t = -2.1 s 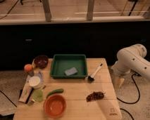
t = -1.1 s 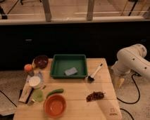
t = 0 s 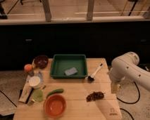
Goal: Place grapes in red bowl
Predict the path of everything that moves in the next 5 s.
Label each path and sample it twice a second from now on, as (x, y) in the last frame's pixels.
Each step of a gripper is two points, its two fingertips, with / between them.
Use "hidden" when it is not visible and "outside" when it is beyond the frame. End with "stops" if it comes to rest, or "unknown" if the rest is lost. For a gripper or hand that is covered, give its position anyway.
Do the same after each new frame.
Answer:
robot's right gripper: (113, 93)/(108, 76) (110, 97)/(104, 80) (108, 100)/(101, 83) (106, 102)/(99, 85) (105, 103)/(97, 87) (105, 104)/(96, 89) (105, 104)/(96, 89) (105, 105)/(96, 90) (106, 105)/(96, 90) stops

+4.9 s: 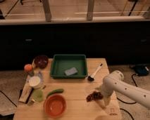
robot's right gripper: (106, 106)/(96, 91) (106, 106)/(96, 91) (107, 106)/(97, 91) (106, 106)/(97, 91) (106, 105)/(97, 92) (106, 105)/(98, 92) (107, 105)/(98, 92) (106, 105)/(98, 92) (106, 105)/(98, 93) stops

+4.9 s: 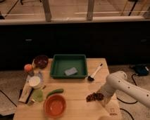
bunch of dark red grapes: (95, 97) (95, 97) (95, 98) (94, 98) (94, 98) (94, 99) (94, 100) (94, 100) (94, 100) (94, 101) (93, 100)
robot's right gripper: (105, 106)/(97, 93) (105, 106)/(97, 94) (105, 106)/(96, 94) (105, 107)/(96, 94) (104, 107)/(96, 95) (104, 107)/(96, 96) (102, 107)/(96, 97) (102, 107)/(96, 98) (99, 103)/(98, 101) (98, 101)/(97, 100) (96, 101)/(94, 99)

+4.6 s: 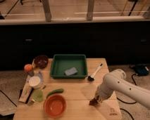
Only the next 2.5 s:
bunch of dark red grapes: (94, 101) (92, 100) (90, 99) (87, 99) (83, 99) (81, 99)
robot's right gripper: (98, 101)/(97, 100) (94, 101)/(93, 99) (91, 100)/(89, 99) (86, 99)/(85, 98) (82, 100)/(80, 99) (77, 103)/(76, 101)

